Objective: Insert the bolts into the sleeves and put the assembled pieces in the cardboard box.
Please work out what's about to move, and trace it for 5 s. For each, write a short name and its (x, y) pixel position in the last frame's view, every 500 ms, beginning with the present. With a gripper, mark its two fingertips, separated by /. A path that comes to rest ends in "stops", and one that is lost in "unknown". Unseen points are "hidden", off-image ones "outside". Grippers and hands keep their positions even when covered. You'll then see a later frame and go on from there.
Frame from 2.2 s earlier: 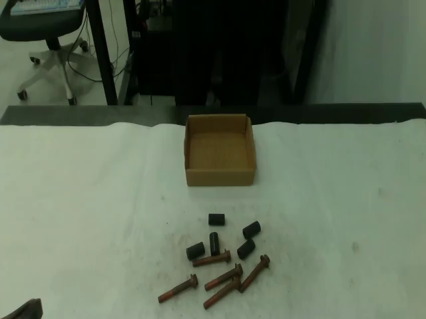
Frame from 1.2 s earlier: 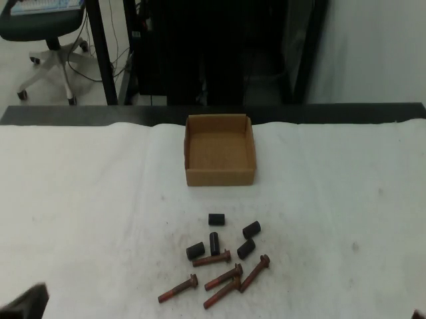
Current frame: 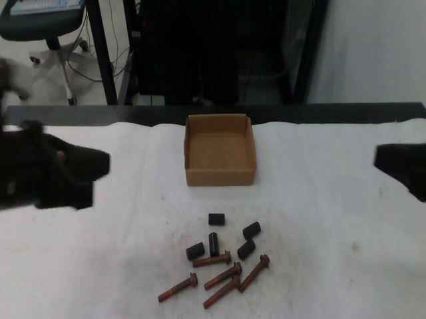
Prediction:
rusty bolt: (178, 288) (178, 288) (178, 288) (178, 288) (178, 288) (178, 286) (176, 272) (172, 209) (161, 150) (124, 112) (101, 94)
left gripper: (108, 169)/(108, 158) (164, 240)/(160, 231) (184, 293)/(175, 282) (181, 301)/(171, 285) (177, 305)/(170, 286) (177, 302)/(172, 285) (176, 278)/(172, 270) (174, 214)/(170, 206) (166, 156)/(162, 148) (133, 121)/(130, 111) (112, 104)/(108, 93)
right gripper: (375, 163)/(378, 148) (316, 184)/(314, 171) (310, 189)/(308, 175) (313, 185)/(310, 172) (313, 185)/(310, 172) (313, 185)/(310, 172) (311, 184)/(308, 170) (301, 175)/(299, 162) (282, 176)/(279, 163) (226, 214)/(222, 204) (197, 246)/(192, 238)

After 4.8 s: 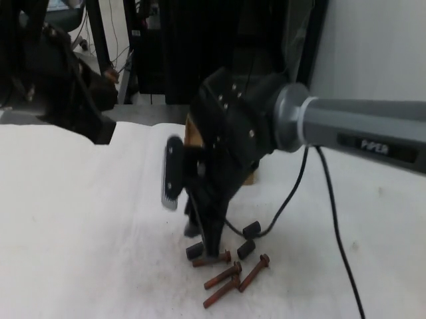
rusty bolt: (102, 90) (99, 100) stops
black sleeve: (195, 251) (195, 251) (195, 251) (195, 252) (195, 252) (195, 252) (196, 253) hidden (195, 252) (193, 249) (193, 240)
left gripper: (113, 100)/(110, 89) (109, 110)/(106, 98) stops
right gripper: (192, 237)/(187, 229) (205, 261)/(198, 251) (198, 262)/(190, 251) (198, 266)/(190, 255) (198, 265)/(190, 255) (198, 264)/(190, 255) (196, 262)/(189, 253) (190, 257)/(182, 243) (194, 261)/(185, 245) (193, 256)/(186, 244) (192, 247)/(186, 236)

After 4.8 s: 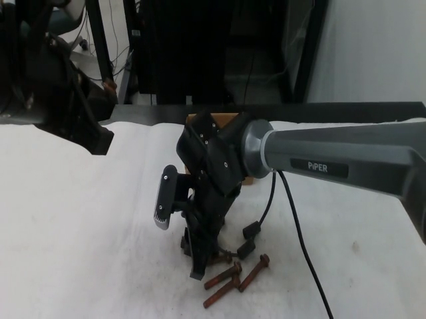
rusty bolt: (99, 100) (100, 97) hidden (200, 2) (199, 1) hidden hidden hidden hidden hidden (202, 1)
black sleeve: (193, 249) (193, 228) (231, 72) (223, 81) (194, 47) (187, 23) (186, 15) (186, 16) (185, 17) (192, 28) (202, 41)
right gripper: (192, 255)/(186, 244) (192, 235)/(186, 224) (228, 78)/(228, 66) (220, 90)/(218, 77) (190, 57)/(189, 44) (183, 34)/(182, 21) (182, 27)/(181, 14) (182, 27)/(180, 15) (181, 28)/(179, 16) (188, 39)/(187, 26) (198, 51)/(197, 39)

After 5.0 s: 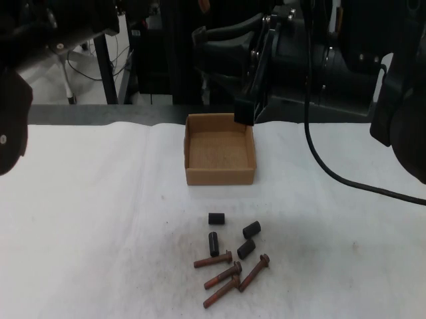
rusty bolt: (202, 1) (196, 6) (191, 11) (191, 22) (198, 41) (218, 69) (228, 102) (223, 134) (226, 157) stops
black sleeve: (202, 41) (200, 42) (198, 42) (197, 42) (198, 40) (216, 58) (227, 96) (222, 130) (224, 154) stops
left gripper: outside outside outside (182, 5)/(176, 2) (185, 13)/(178, 7) (186, 18)/(178, 9) outside (169, 48)/(164, 32) (179, 99)/(176, 83) (208, 215)/(204, 201) (223, 277)/(216, 264)
right gripper: (198, 51)/(197, 39) (197, 51)/(195, 39) (195, 52)/(194, 40) (194, 51)/(193, 39) (195, 49)/(193, 37) (214, 65)/(213, 54) (227, 100)/(224, 92) (222, 122)/(212, 115) (235, 117)/(216, 107) (296, 88)/(282, 70) (383, 124)/(379, 104)

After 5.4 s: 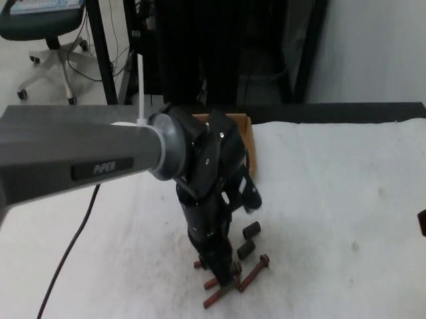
left gripper: (213, 275)/(204, 265) (210, 273)/(200, 262) (219, 270)/(211, 257) (219, 270)/(211, 256) (216, 270)/(209, 256) (215, 265)/(209, 253) (215, 261)/(210, 250) (216, 254)/(210, 242) (204, 256)/(196, 243) (197, 262)/(189, 248) (201, 265)/(195, 248)
right gripper: (423, 233)/(419, 215) (417, 229)/(413, 212) (416, 224)/(412, 206) (416, 221)/(411, 203) (415, 219)/(411, 201) (415, 219)/(411, 201) (416, 219)/(412, 201) (411, 220)/(407, 202) stops

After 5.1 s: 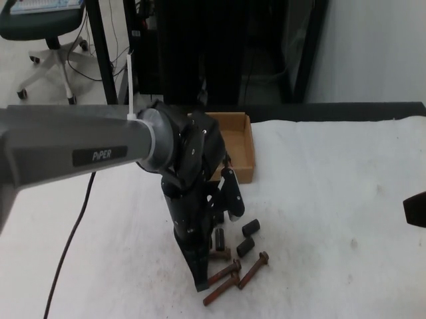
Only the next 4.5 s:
rusty bolt: (212, 254) (212, 254) (212, 257) (205, 254) (196, 248) (196, 259) stops
left gripper: (202, 265)/(196, 249) (202, 266)/(196, 251) (202, 267)/(198, 256) (200, 262)/(195, 254) (195, 258)/(187, 250) (192, 273)/(184, 263) (196, 272)/(187, 262) (200, 271)/(190, 260) (203, 268)/(194, 258) (206, 262)/(198, 254)
right gripper: (408, 221)/(404, 203) (408, 221)/(404, 203) (409, 224)/(405, 206) (405, 229)/(401, 211) (399, 234)/(394, 216) stops

